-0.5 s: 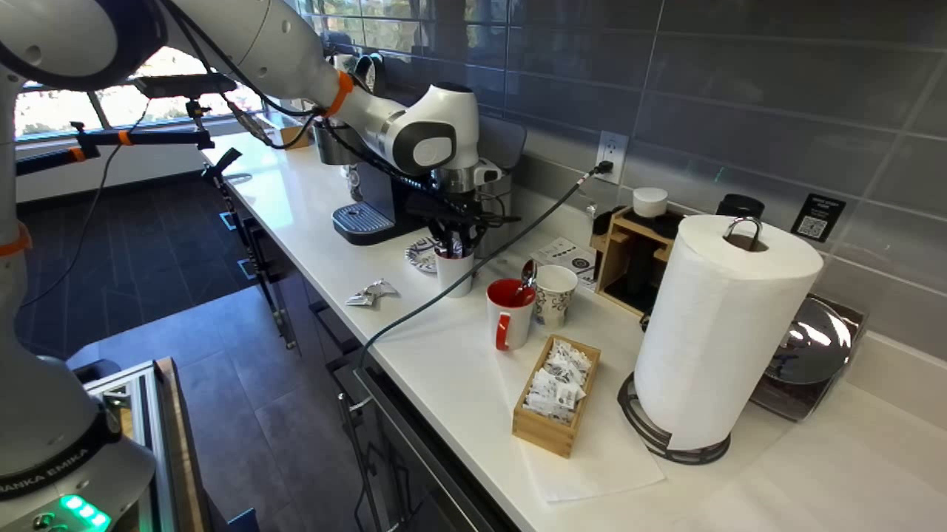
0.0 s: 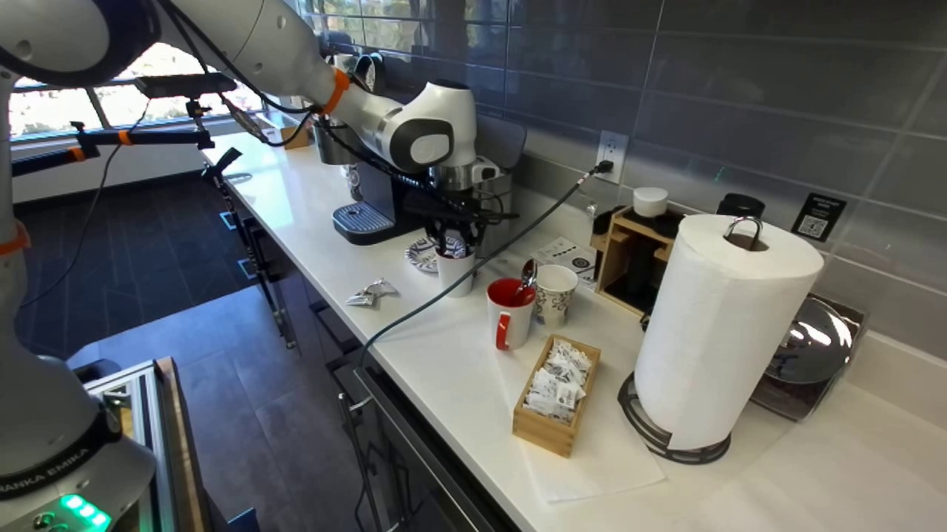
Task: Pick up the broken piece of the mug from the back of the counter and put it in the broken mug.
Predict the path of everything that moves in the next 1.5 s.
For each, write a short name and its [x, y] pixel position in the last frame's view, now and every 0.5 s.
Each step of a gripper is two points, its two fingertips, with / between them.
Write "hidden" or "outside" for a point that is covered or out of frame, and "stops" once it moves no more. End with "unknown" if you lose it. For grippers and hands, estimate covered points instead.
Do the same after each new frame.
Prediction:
gripper: [468, 258]/[445, 255] [469, 245]/[441, 238] [461, 236]/[447, 232] [455, 230]/[455, 230]

